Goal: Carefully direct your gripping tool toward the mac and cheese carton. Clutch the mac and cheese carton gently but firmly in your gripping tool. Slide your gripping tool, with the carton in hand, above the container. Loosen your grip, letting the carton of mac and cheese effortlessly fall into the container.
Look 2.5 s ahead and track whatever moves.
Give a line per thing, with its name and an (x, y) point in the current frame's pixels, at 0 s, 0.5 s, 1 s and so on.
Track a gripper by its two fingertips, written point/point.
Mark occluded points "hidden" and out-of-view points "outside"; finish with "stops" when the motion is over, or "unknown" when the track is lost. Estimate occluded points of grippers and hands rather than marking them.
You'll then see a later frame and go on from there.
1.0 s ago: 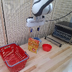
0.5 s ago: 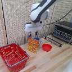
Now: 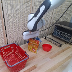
orange and yellow mac and cheese carton: (33, 45) (34, 46) (32, 46) (32, 39) (28, 35) (21, 36)
gripper: (34, 41)/(28, 42) (33, 42)/(28, 44) (31, 42)/(29, 43) (30, 35)/(28, 36) (27, 30)/(24, 30) (19, 30)/(16, 31)

